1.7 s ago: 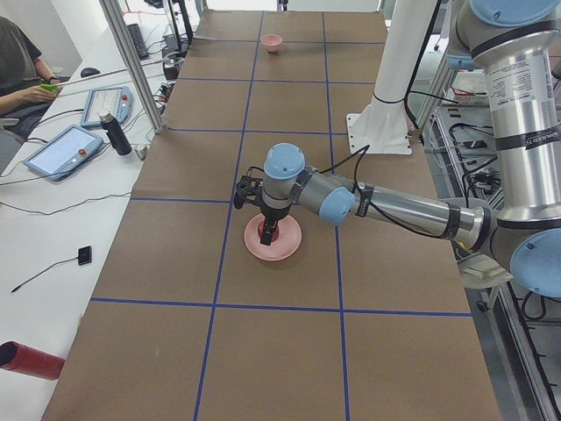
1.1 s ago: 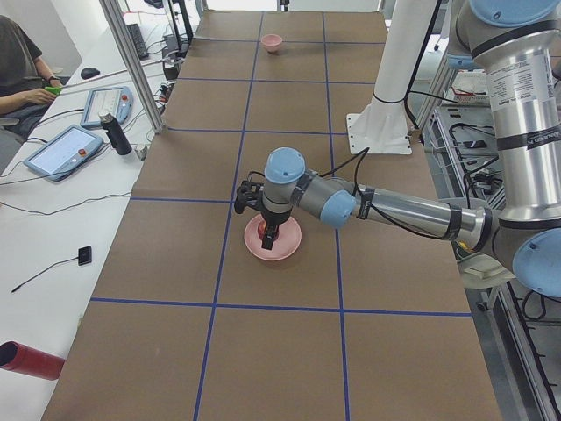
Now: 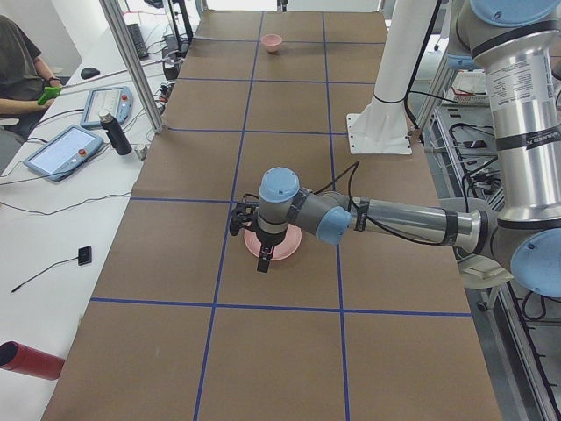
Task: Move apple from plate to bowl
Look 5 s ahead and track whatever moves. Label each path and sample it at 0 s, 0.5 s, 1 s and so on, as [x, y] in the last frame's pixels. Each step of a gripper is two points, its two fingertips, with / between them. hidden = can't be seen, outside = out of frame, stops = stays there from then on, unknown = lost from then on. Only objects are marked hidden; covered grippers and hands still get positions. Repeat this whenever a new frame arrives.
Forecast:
small pink bowl: [272, 43] [272, 43] [272, 43] [272, 43] [272, 43] [272, 43] [272, 43] [270, 47] [265, 55] [262, 74] [259, 103]
robot's left gripper: [263, 269]/[270, 243] [263, 269]/[269, 243] [263, 273]/[269, 246] [263, 273]/[269, 247] [262, 276]/[268, 250] [262, 277]/[268, 250] [260, 277]/[266, 250] [258, 276]/[264, 249] [257, 275]/[264, 249] [250, 264]/[255, 238] [250, 247]/[255, 222]
robot's right gripper: [284, 13]/[278, 7] [285, 14]/[280, 8] [284, 15]/[278, 10] [281, 25]/[275, 20] [278, 33]/[272, 27] [277, 39]/[271, 32] [275, 41]/[270, 36] [270, 40]/[270, 39] [265, 41]/[265, 40] [261, 78]/[261, 77] [261, 113]/[261, 112]

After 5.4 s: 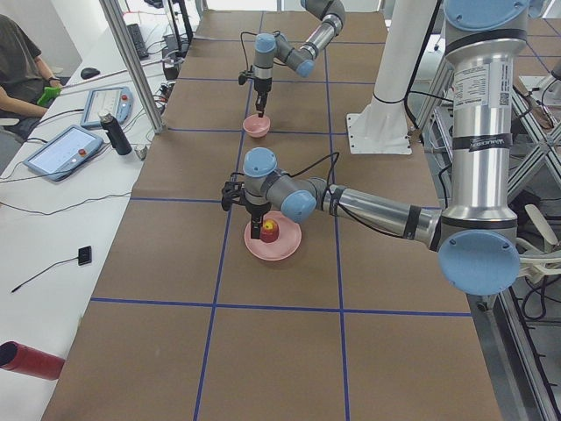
red-yellow apple: [269, 231] [269, 231] [269, 231] [269, 225] [266, 190] [264, 155] [261, 137] [257, 121] [257, 121] [257, 122] hidden
robot's left gripper: [255, 238]/[259, 214] [261, 234]/[264, 212] [266, 236]/[269, 216] [266, 244]/[269, 224] [269, 226]/[271, 208] [263, 165]/[263, 149] [255, 126]/[252, 113] [259, 126]/[255, 115] [261, 129]/[258, 117] [259, 130]/[255, 116] [265, 137]/[263, 121]
robot's right gripper: [260, 118]/[261, 117] [256, 117]/[258, 113] [254, 98]/[259, 91] [261, 85]/[265, 79] [266, 71]/[269, 65] [273, 51]/[272, 44] [276, 41]/[274, 34] stops

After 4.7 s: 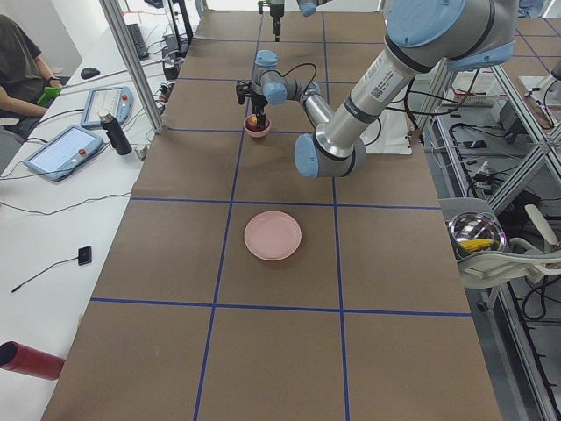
robot's left gripper: [258, 129]/[255, 115] [269, 147]/[269, 130] [255, 190]/[262, 171] [240, 256]/[251, 233] [237, 272]/[248, 248] [237, 265]/[247, 241] [237, 262]/[247, 237] stops
robot's right gripper: [276, 42]/[274, 35] [275, 37]/[272, 30] [274, 31]/[272, 24] [274, 24]/[272, 18] [274, 23]/[272, 17] [274, 24]/[272, 18] [272, 26]/[270, 20] stops

